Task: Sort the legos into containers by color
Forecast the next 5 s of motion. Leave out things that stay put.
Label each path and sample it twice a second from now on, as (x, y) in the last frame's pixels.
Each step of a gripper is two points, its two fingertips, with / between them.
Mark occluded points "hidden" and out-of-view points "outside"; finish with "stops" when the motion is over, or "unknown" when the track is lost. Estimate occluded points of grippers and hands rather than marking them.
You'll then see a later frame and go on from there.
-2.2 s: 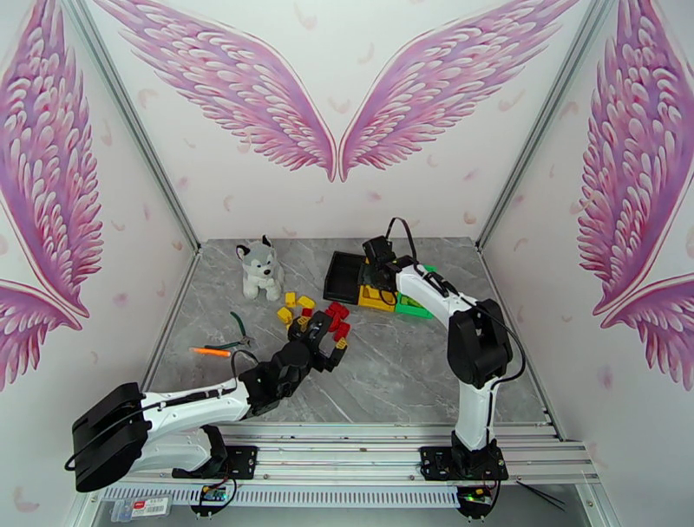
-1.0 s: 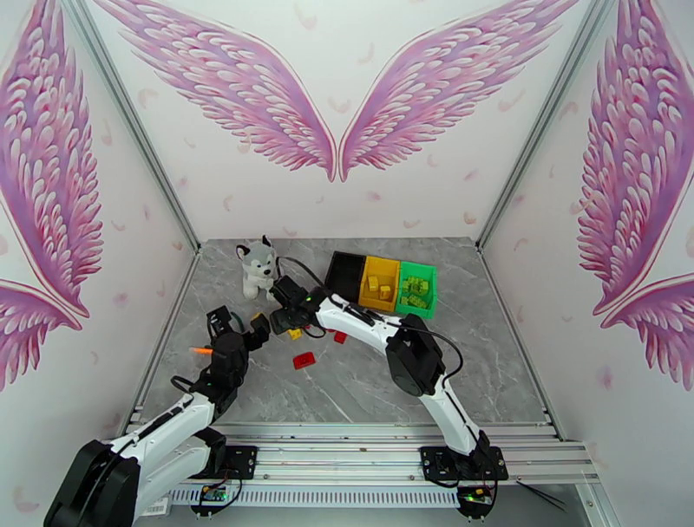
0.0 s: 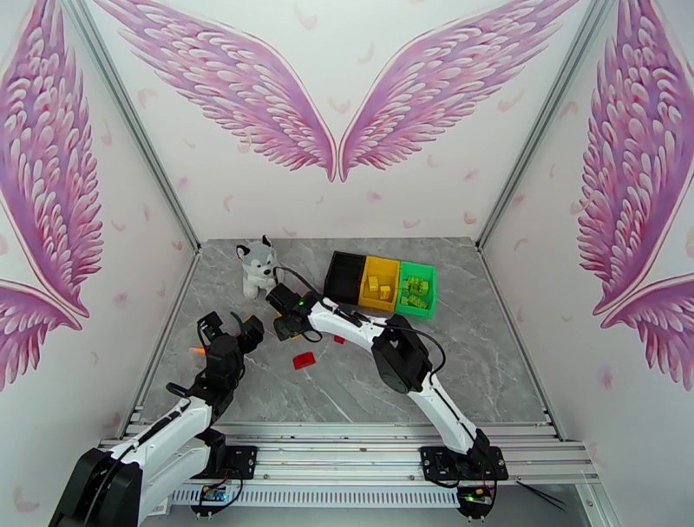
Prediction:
yellow lego brick: (295, 332) (295, 332) (293, 334) hidden hidden hidden (374, 290) hidden (374, 290) stops
left gripper: (222, 322)/(253, 319) (223, 322)/(254, 320) (224, 322)/(255, 320) (224, 322)/(255, 320) (227, 321)/(258, 319) (257, 320)/(292, 326) (288, 318)/(327, 334) (285, 310)/(327, 323) (255, 314)/(297, 316) (261, 306)/(291, 307) (267, 308)/(291, 310)
right gripper: (282, 337)/(300, 331) (282, 336)/(300, 331) (284, 336)/(299, 331) (285, 338)/(298, 333) (291, 337)/(303, 331) (321, 314)/(336, 310) (352, 290)/(369, 290) (347, 292)/(367, 291) (327, 329)/(349, 325) (325, 351)/(346, 348) (327, 350)/(347, 347)

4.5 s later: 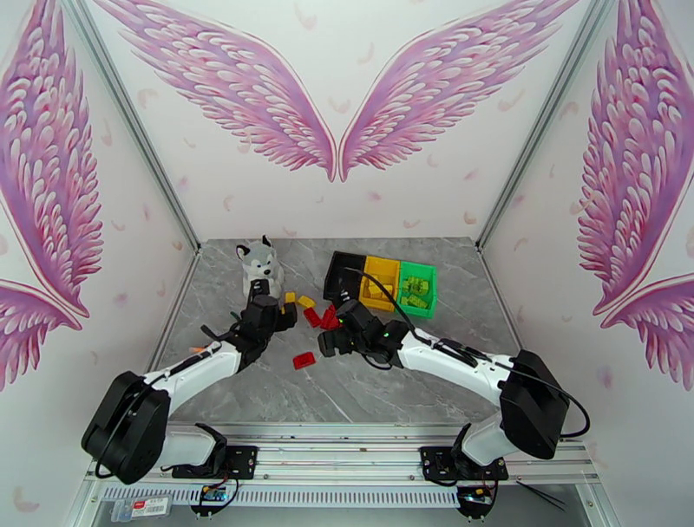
left gripper: (261, 306)/(291, 307) (267, 308)/(291, 310) (273, 309)/(291, 314) (279, 311)/(292, 318) (316, 295)/(325, 303) (356, 277)/(361, 287) (363, 273)/(378, 284) (314, 275)/(336, 279) (288, 291)/(308, 293) (283, 297)/(299, 299) (286, 296)/(299, 297)
right gripper: (325, 351)/(346, 348) (327, 350)/(347, 347) (328, 348)/(348, 346) (330, 347)/(349, 345) (352, 337)/(371, 338) (376, 326)/(395, 331) (386, 322)/(404, 329) (379, 326)/(398, 331) (356, 339)/(375, 340) (343, 343)/(362, 344) (343, 344)/(361, 344)

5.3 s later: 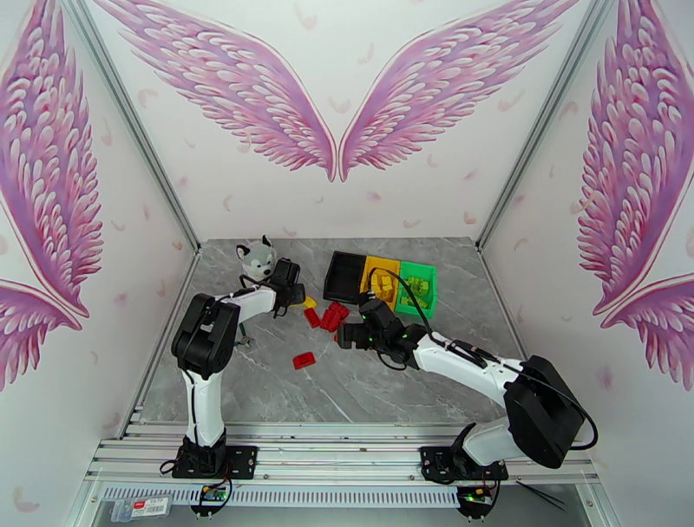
left gripper: (287, 295)/(300, 296) (292, 292)/(304, 293) (314, 286)/(324, 288) (362, 274)/(368, 280) (368, 272)/(380, 278) (326, 279)/(346, 282) (309, 284)/(329, 286) (301, 288)/(319, 290) (299, 299)/(316, 300) (295, 305)/(309, 308) (297, 302)/(307, 307)
right gripper: (344, 344)/(361, 344) (346, 337)/(363, 338) (356, 332)/(373, 335) (376, 330)/(395, 336) (377, 331)/(395, 337) (367, 336)/(386, 340) (362, 339)/(381, 341) stops

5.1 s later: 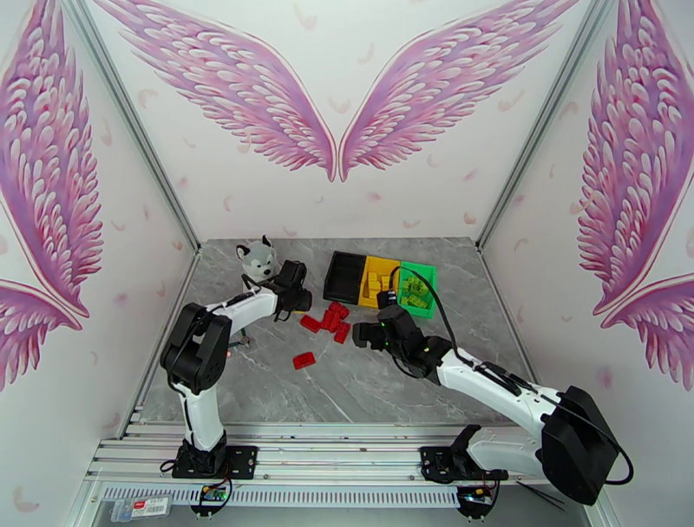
long yellow lego brick: (300, 309) hidden hidden (385, 294) (384, 295) (384, 295) (384, 295) (384, 295) (384, 295) (384, 295) hidden
left gripper: (297, 301)/(307, 306) (346, 281)/(353, 288) (368, 273)/(377, 280) (352, 272)/(370, 275) (313, 276)/(337, 276) (281, 294)/(304, 292) (248, 312)/(270, 307) (239, 313)/(261, 308) (240, 314)/(261, 308) (247, 316)/(268, 310) (265, 320)/(289, 316)
right gripper: (359, 342)/(377, 344) (371, 332)/(390, 338) (377, 329)/(396, 335) (374, 332)/(393, 337) (358, 343)/(373, 343) (335, 361)/(342, 351) (312, 379)/(310, 358) (301, 376)/(301, 355) (304, 366)/(302, 350) (314, 345)/(312, 332) (333, 307)/(332, 294)

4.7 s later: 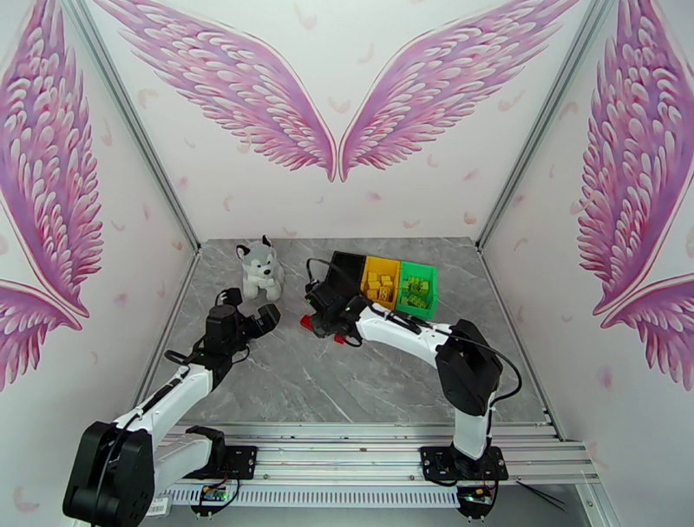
left gripper: (250, 318)/(273, 311) (275, 321)/(299, 319) (275, 321)/(299, 319) (272, 321)/(295, 318) (261, 319)/(283, 314) (249, 318)/(271, 310) (253, 318)/(276, 312) (268, 319)/(293, 316) (280, 320)/(305, 318) (285, 319)/(309, 319) (289, 319)/(312, 320)
right gripper: (320, 334)/(318, 321) (342, 290)/(342, 277) (335, 287)/(342, 274) (327, 293)/(338, 279) (316, 314)/(325, 298) (306, 334)/(313, 317) (307, 330)/(313, 316) (321, 307)/(326, 295) (333, 295)/(340, 285) (338, 299)/(348, 291) (341, 306)/(354, 300)

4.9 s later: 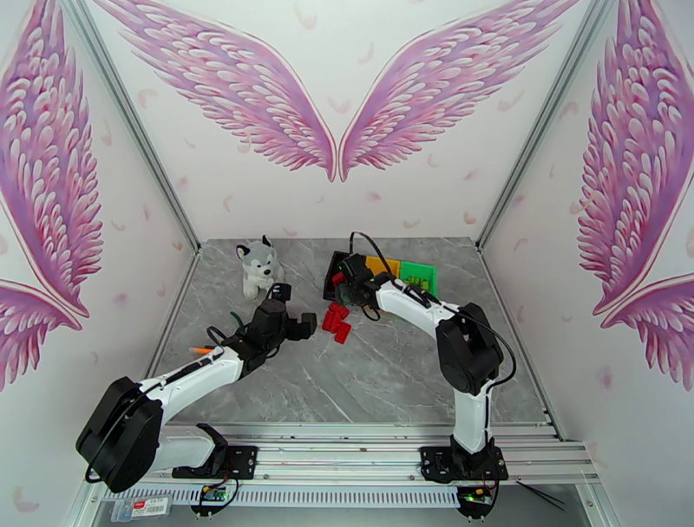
red lego brick: (342, 333) hidden hidden hidden hidden hidden hidden (342, 290) hidden hidden hidden
right gripper: (342, 303)/(355, 296) (336, 322)/(353, 316) (331, 341)/(351, 335) (333, 343)/(350, 339) (340, 342)/(354, 339) (351, 343)/(364, 340) (345, 299)/(358, 297) (335, 284)/(351, 283) (337, 305)/(354, 303) (333, 318)/(349, 315) (331, 322)/(346, 320)

